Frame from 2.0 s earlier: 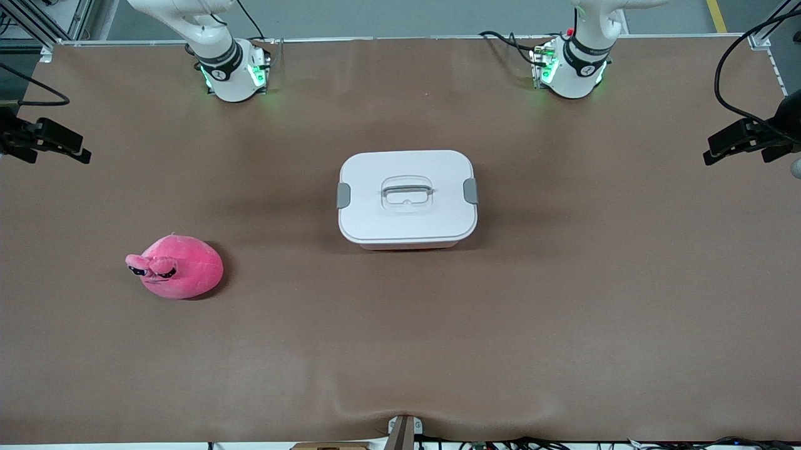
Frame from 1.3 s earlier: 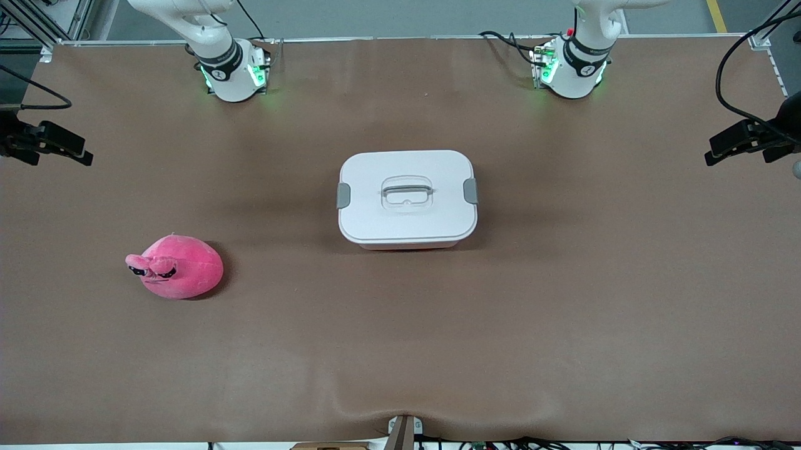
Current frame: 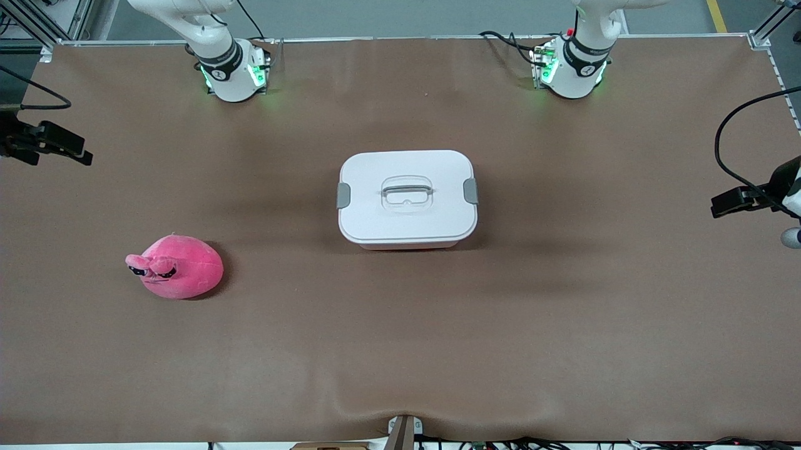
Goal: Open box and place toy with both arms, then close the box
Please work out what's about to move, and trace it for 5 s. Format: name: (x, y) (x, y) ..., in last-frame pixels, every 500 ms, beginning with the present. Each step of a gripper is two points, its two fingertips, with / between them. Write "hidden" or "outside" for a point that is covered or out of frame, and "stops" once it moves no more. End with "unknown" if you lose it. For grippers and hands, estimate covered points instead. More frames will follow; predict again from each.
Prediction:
robot's left gripper: (717, 214)/(771, 207) (714, 227)/(761, 217) (724, 235)/(764, 218) (680, 241)/(714, 217) (629, 243)/(658, 212) (581, 240)/(604, 204) (543, 239)/(558, 199) (509, 232)/(516, 190) (460, 226)/(462, 187) (429, 220)/(427, 183) (406, 210)/(402, 177)
robot's right gripper: (39, 160)/(89, 160) (40, 161)/(90, 161) (39, 161)/(89, 161) (37, 160)/(87, 161) (33, 160)/(84, 160) (38, 162)/(88, 162) (71, 202)/(116, 194) (91, 217)/(135, 206) (100, 238)/(144, 227) (106, 257)/(149, 247) (128, 264)/(168, 254)

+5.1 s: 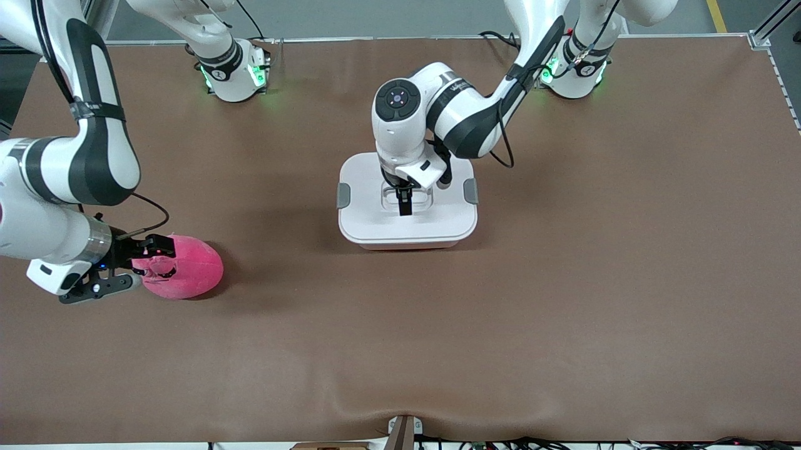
white box lid with handle: (407, 196) (407, 196) (407, 196) (407, 196) (407, 196) (406, 194) (415, 194) (429, 196) (467, 205) (520, 212) (556, 215)
pink plush toy: (178, 266) (178, 266) (178, 266) (179, 265) (182, 264) (184, 264) (185, 262) (186, 259) (202, 249) (253, 226) (298, 202)
robot's left gripper: (404, 209)/(401, 176) (407, 205)/(405, 175) (406, 197)/(405, 178) (411, 193)/(411, 180) (409, 190)/(409, 184) (409, 189)/(409, 186) (410, 182)/(410, 179) (429, 187)/(429, 185) (472, 199)/(472, 196) (528, 209)/(527, 206) (560, 211)/(559, 208)
robot's right gripper: (131, 264)/(171, 254) (137, 268)/(175, 255) (140, 275)/(179, 261) (146, 272)/(184, 259) (161, 265)/(182, 258) (167, 263)/(175, 260) (160, 269)/(165, 266) (159, 257)/(164, 252) (188, 237)/(190, 230) (254, 206)/(252, 200) (306, 174)/(303, 169)

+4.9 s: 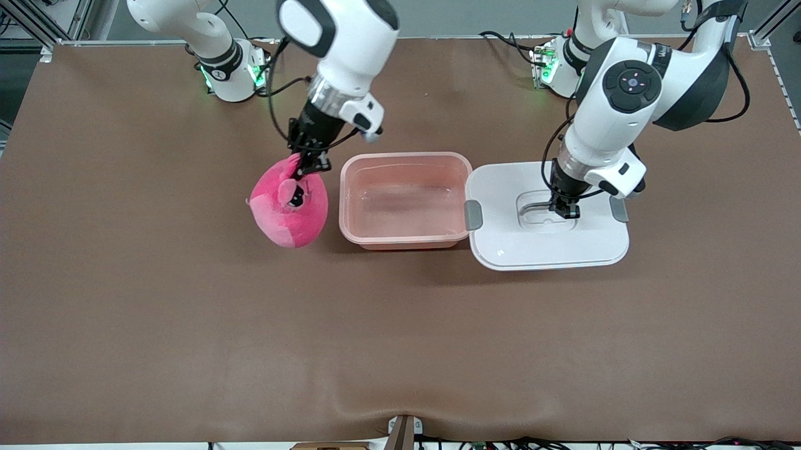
white box lid with handle: (547, 215) (582, 216) (591, 215) (601, 216) (601, 216) (590, 215) (572, 213) (550, 212) (528, 212) (504, 208) (480, 207)
pink plush toy: (289, 204) (324, 197) (339, 186) (348, 189) (389, 202) (404, 206) stops
robot's left gripper: (553, 209)/(552, 206) (590, 211)/(589, 209) (598, 211)/(597, 208) (609, 212)/(609, 209) (610, 212)/(609, 209) (609, 212)/(609, 209) (584, 208)/(584, 205) (560, 205)/(559, 203) (535, 206)/(534, 203) (511, 202)/(511, 199) (483, 202)/(483, 199)
robot's right gripper: (293, 180)/(290, 175) (333, 173)/(331, 168) (352, 163)/(349, 159) (361, 169)/(348, 149) (358, 169)/(342, 139) (293, 201)/(296, 166) (199, 223)/(227, 188) (139, 218)/(180, 190) (71, 210)/(118, 191) (63, 195)/(113, 186) (57, 164)/(108, 156)

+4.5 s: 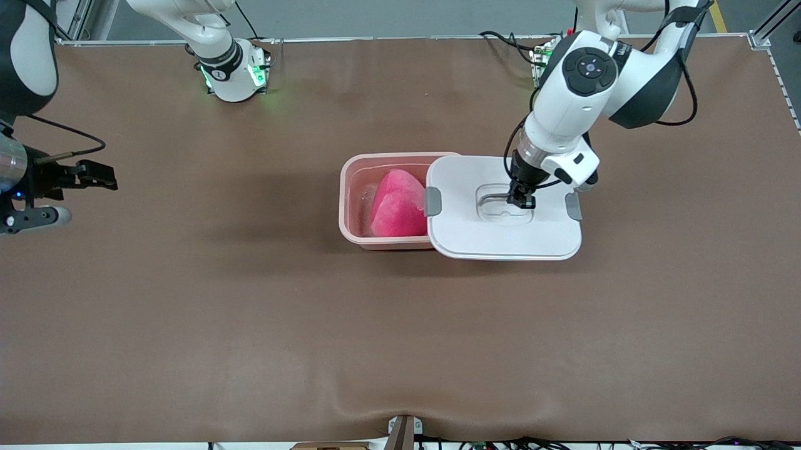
white box lid with handle: (503, 207) (480, 207) (456, 206) (436, 205) (418, 203) (408, 201) stops
robot's left gripper: (511, 202)/(510, 199) (482, 202)/(482, 199) (461, 201)/(461, 198) (438, 197)/(438, 194) (422, 195)/(422, 192) (410, 193)/(410, 191) stops
robot's right gripper: (63, 194)/(113, 185) (57, 164)/(108, 156) (52, 161)/(104, 159) (52, 157)/(102, 158) (50, 154)/(100, 155) (51, 155)/(101, 155) (48, 160)/(98, 160) (52, 166)/(102, 165) (59, 162)/(107, 160) stops

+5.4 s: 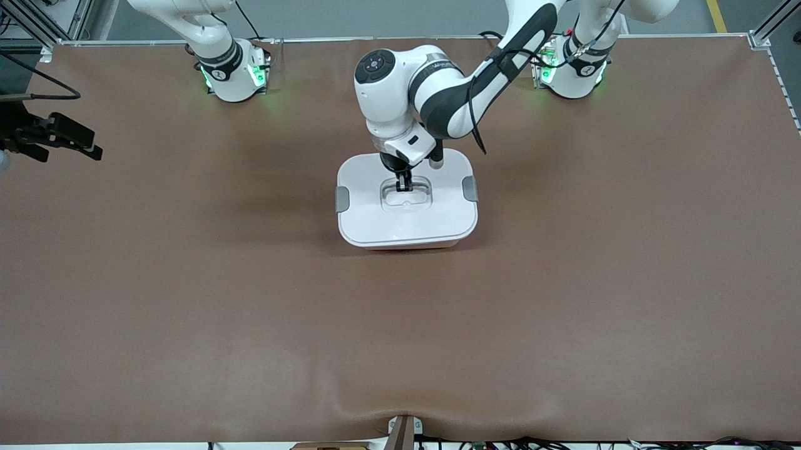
robot's left gripper: (408, 190)/(408, 187) (408, 189)/(408, 187) (408, 188)/(408, 186) (408, 185)/(408, 183) (407, 182)/(407, 180) (410, 186)/(410, 184) (412, 192)/(412, 189) (411, 192)/(411, 190) (413, 195)/(413, 191) (416, 207)/(413, 184) (439, 193)/(433, 158)

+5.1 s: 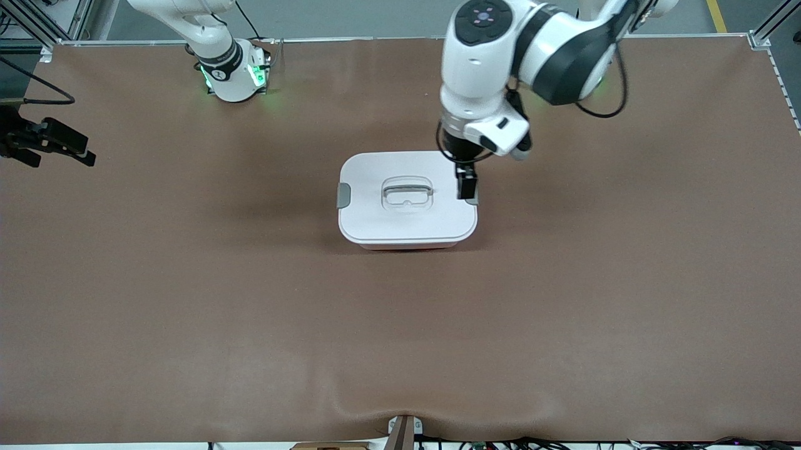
robot's left gripper: (459, 197)/(454, 159) (530, 202)/(530, 159) (614, 202)/(623, 157) (684, 195)/(715, 160) (735, 184)/(787, 166) (717, 170)/(769, 158) (702, 178)/(752, 169) (697, 176)/(748, 168) (701, 177)/(752, 169) stops

